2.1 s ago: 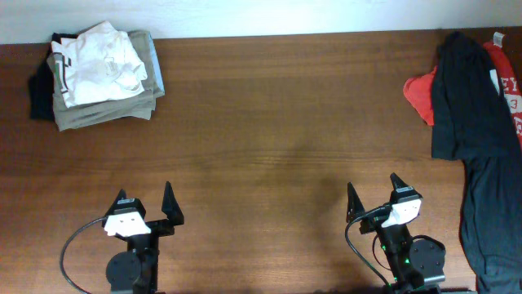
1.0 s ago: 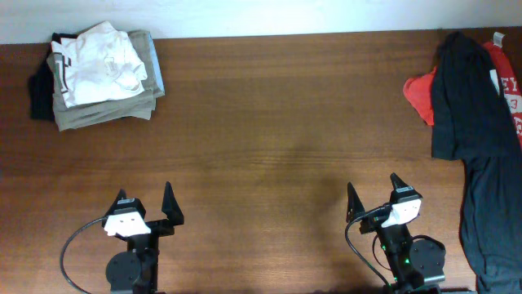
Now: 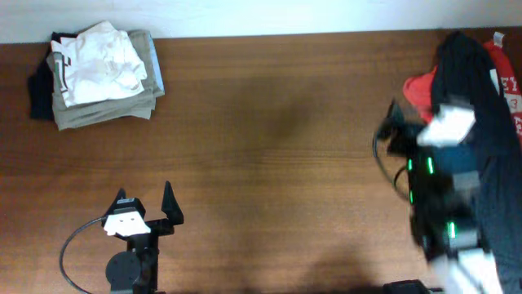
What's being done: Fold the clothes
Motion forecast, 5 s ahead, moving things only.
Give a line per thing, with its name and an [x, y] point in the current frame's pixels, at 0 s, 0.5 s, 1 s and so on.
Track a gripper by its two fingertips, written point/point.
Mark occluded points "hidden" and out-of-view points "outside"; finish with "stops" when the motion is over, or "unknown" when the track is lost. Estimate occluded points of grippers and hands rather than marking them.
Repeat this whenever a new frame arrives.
dark green T-shirt: [484, 155] [484, 155] [484, 155] [484, 155] [484, 155] [482, 154] [400, 157] [287, 165] [291, 161] [295, 150] [297, 142]
robot's right gripper: [396, 100]/[444, 111] [482, 123]/[513, 146] [483, 147]/[507, 165] [490, 133]/[516, 150] [492, 142]/[502, 149] [501, 135]/[501, 135] [287, 94]/[288, 94] [261, 114]/[294, 116] [342, 194]/[342, 194] [365, 129]/[369, 132] [427, 66]/[457, 93]

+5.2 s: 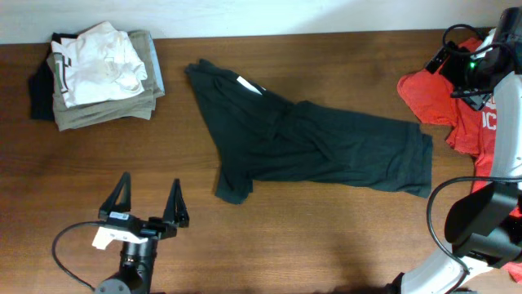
dark green T-shirt: [298, 139] [298, 139] [298, 139] [298, 139] [296, 150] [294, 162] [294, 162] [294, 162] [294, 162] [293, 164] [285, 179]
robot's left gripper: [128, 175]/[173, 181] [186, 163]/[220, 163] [217, 186]/[252, 194] [227, 193]/[235, 196] [221, 174]/[222, 174] [231, 189]/[250, 196] [234, 206]/[258, 218] [240, 211]/[240, 211] [225, 205]/[225, 205] [226, 204]/[226, 204] [202, 173]/[202, 173]
robot's right gripper: [428, 66]/[458, 93] [428, 65]/[459, 91] [428, 65]/[459, 91] [428, 65]/[459, 91] [428, 65]/[459, 91] [429, 63]/[460, 90] [418, 87]/[449, 114] [426, 123]/[470, 151] [378, 197]/[398, 213] [391, 197]/[401, 205] [418, 169]/[418, 169]

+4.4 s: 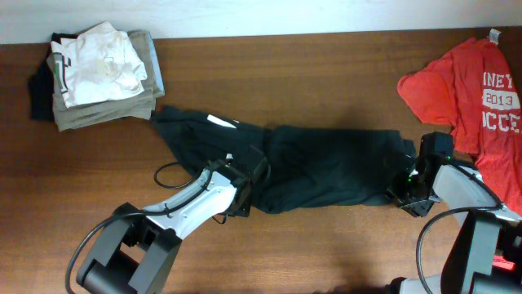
dark green T-shirt: [294, 162] [286, 177] [285, 182] [284, 145] [291, 123] [310, 100] [314, 85] [316, 146] [321, 167] stops
robot's left gripper: [226, 204]/[226, 204] [214, 180]/[214, 180] outside [172, 4]/[172, 4] [177, 82]/[177, 82] outside [171, 94]/[171, 94] [168, 219]/[168, 219] [183, 219]/[183, 219] [197, 184]/[197, 184] [199, 183]/[219, 182]
robot's right gripper: [388, 196]/[402, 207] [409, 175]/[409, 175] [504, 108]/[504, 108] [478, 21]/[479, 21] [465, 85]/[465, 85] outside [434, 112]/[434, 112] [475, 202]/[475, 202] [464, 216]/[464, 216] [460, 216]/[460, 216] [422, 184]/[437, 203]

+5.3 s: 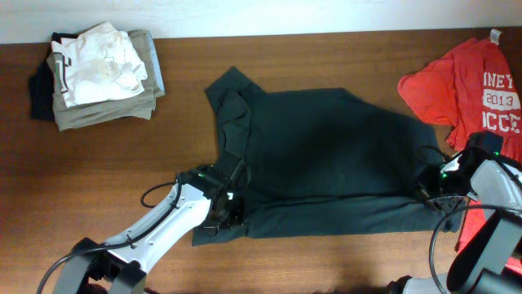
dark green T-shirt: [318, 167] [311, 169] [310, 169] [303, 169] [295, 169] [287, 169] [285, 169] [285, 169] [285, 169] [283, 168] [273, 163]
robot's left gripper: [230, 220]/[230, 220] [176, 224]/[176, 224] [171, 211]/[173, 210] [207, 215]/[207, 215] [138, 211]/[142, 207] [182, 156]/[189, 155] [191, 160]/[191, 160] [171, 154]/[197, 152] [182, 156]/[193, 155] [190, 157]/[190, 157] [137, 159]/[138, 158]
robot's right gripper: [411, 192]/[417, 198] [404, 201]/[404, 201] [412, 184]/[434, 207] [399, 202]/[407, 210] [412, 194]/[419, 201] [413, 177]/[428, 187] [405, 161]/[405, 161] [408, 159]/[409, 160] [408, 162]/[409, 163] [408, 161]/[409, 162] [394, 164]/[394, 165]

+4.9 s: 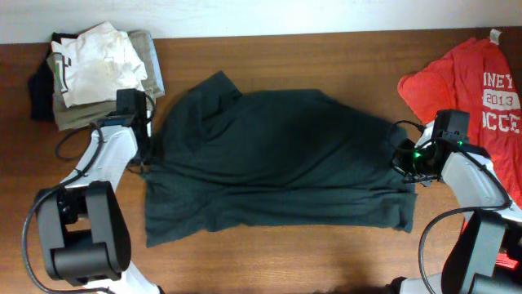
dark green T-shirt: [273, 163] [270, 163] [287, 163] [292, 163] [292, 163] [292, 163] [292, 163] stops
robot's left gripper: [147, 156]/[147, 156] [141, 151]/[170, 142] [142, 156]/[177, 145] [191, 38]/[225, 43] [220, 76]/[239, 85] [224, 83]/[224, 83] [222, 84]/[223, 84] [222, 85]/[223, 85] [221, 85]/[221, 85] [202, 73]/[231, 83] [207, 88]/[210, 88]
robot's right gripper: [394, 164]/[394, 165] [378, 155]/[379, 156] [412, 159]/[412, 159] [377, 111]/[402, 126] [367, 120]/[395, 133] [387, 90]/[421, 98] [367, 111]/[393, 114] [347, 110]/[379, 112] [356, 108]/[358, 108] [372, 106]/[372, 106] [372, 106]/[372, 106]

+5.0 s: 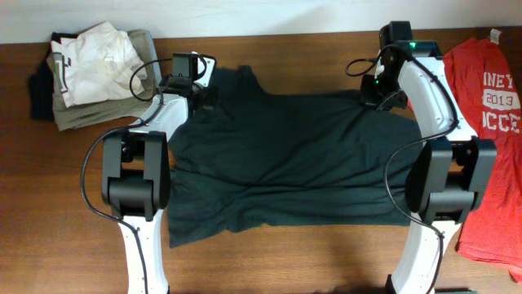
dark green T-shirt: [290, 159] [294, 175] [291, 190] [290, 199] [287, 195] [281, 184] [274, 173] [268, 171] [261, 171] [253, 171] [246, 172]
robot's left gripper: [207, 88]/[210, 88] [193, 119]/[193, 119] [190, 177]/[190, 177] [164, 209]/[200, 206] [203, 203]/[203, 203] [124, 181]/[124, 181] [192, 164]/[192, 164] [145, 177]/[145, 177] [106, 166]/[140, 147] stops
robot's right gripper: [372, 106]/[372, 106] [389, 119]/[389, 119] [390, 162]/[391, 163] [379, 180]/[420, 191] [362, 198]/[367, 200] [346, 157]/[351, 159] [385, 150]/[388, 151] [382, 169]/[384, 170] [395, 143]/[423, 162] [376, 163]/[377, 163] [299, 158]/[300, 158]

